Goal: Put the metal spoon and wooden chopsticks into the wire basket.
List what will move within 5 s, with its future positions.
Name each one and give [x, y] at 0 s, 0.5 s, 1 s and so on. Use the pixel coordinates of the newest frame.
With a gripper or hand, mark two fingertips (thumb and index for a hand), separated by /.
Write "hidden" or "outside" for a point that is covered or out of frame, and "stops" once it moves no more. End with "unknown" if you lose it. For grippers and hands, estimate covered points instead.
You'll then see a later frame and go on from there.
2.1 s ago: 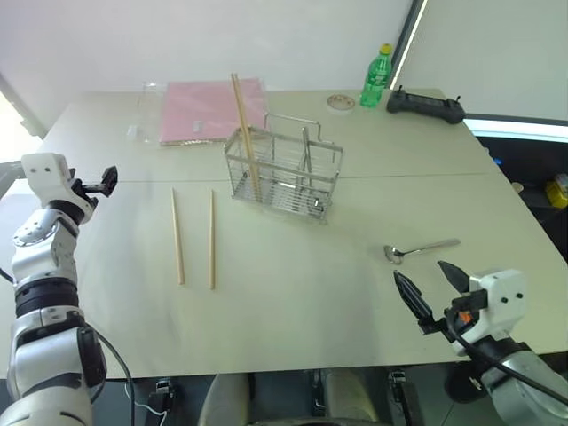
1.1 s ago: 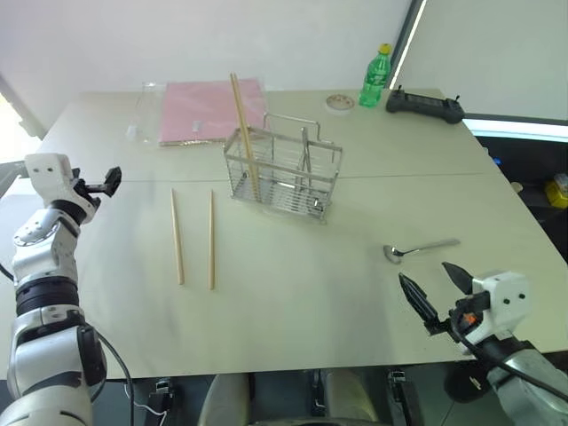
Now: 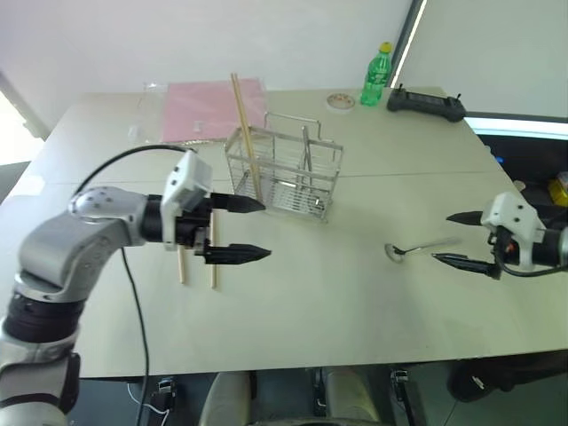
metal spoon: [421, 250] [418, 249] [414, 247] [407, 246] [398, 248] [359, 211] [328, 118] [327, 112] [318, 144] [304, 164] [306, 165]
wooden chopstick: [177, 236] [175, 237] [172, 239] stops
left gripper: [265, 208]/[272, 253] [272, 205]/[280, 249] [273, 198]/[282, 243] [273, 193]/[284, 238] [272, 185]/[283, 230] [271, 167]/[282, 211] [262, 141]/[276, 183] [255, 129]/[271, 171] [248, 123]/[266, 166] [234, 115]/[255, 155] [183, 106]/[214, 137]
right gripper: [431, 255]/[446, 218] [423, 262]/[425, 227] [415, 265]/[407, 232] [396, 259]/[390, 238] [377, 252]/[378, 247] [345, 198]/[346, 192] [334, 79]/[336, 73] [335, 64]/[341, 60] [324, 89]/[334, 85] [324, 101]/[349, 91] [367, 123]/[397, 89]

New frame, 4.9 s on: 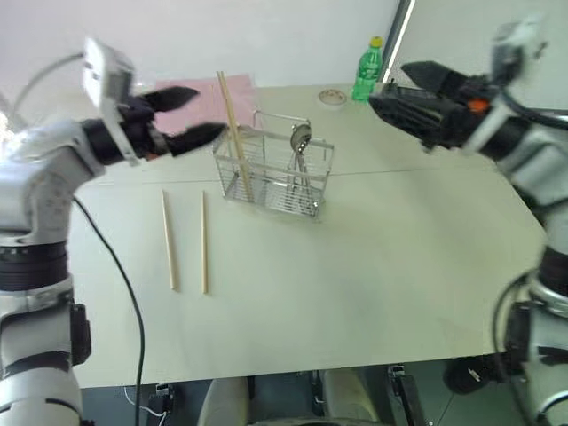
metal spoon: [304, 165] [312, 166] stops
wooden chopstick: [168, 240] [177, 236] [177, 236] [173, 237] [168, 237] [187, 177] [243, 70] [257, 78] [256, 103] [254, 127] [254, 128]
wooden chopstick: [204, 242] [211, 239] [211, 239] [212, 239] stops
left gripper: [199, 91]/[227, 127] [120, 166]/[162, 176] [141, 179]/[177, 190] [153, 186]/[178, 193] [162, 194]/[173, 196] [183, 135]/[189, 136] [238, 23]/[245, 23] [234, 39]/[246, 42] [198, 105]/[223, 111] [163, 170]/[200, 180] [186, 194]/[219, 201]
right gripper: [368, 99]/[401, 67] [359, 221]/[381, 181] [345, 231]/[370, 191] [343, 234]/[369, 198] [346, 237]/[372, 203] [353, 241]/[381, 209] [361, 239]/[390, 209] [362, 233]/[392, 205] [358, 229]/[387, 202] [355, 225]/[383, 199] [356, 224]/[386, 199]
human hand: outside outside outside outside [530, 166]/[525, 159] [541, 169]/[535, 162] outside outside outside [566, 200]/[524, 178] [565, 206]/[516, 178]

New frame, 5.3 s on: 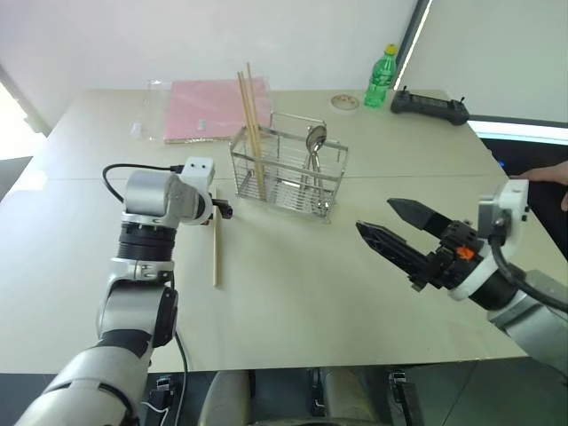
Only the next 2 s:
metal spoon: [317, 167] [317, 167] [328, 169] [322, 167] [322, 167]
wooden chopstick: [255, 129] [255, 129] [266, 128] [260, 128] [260, 128]
wooden chopstick: [217, 237] [213, 238] [148, 52] [266, 59] [263, 118]
left gripper: [200, 209]/[230, 214] [215, 210]/[221, 211] [122, 0]/[129, 0] [261, 0]/[267, 0] [261, 34]/[293, 40]
right gripper: [356, 223]/[387, 200] [359, 219]/[390, 199] [362, 214]/[391, 193] [362, 209]/[391, 189] [364, 209]/[394, 189]
human hand: [564, 210]/[511, 178] [564, 212]/[518, 180] [566, 204]/[530, 184] stops

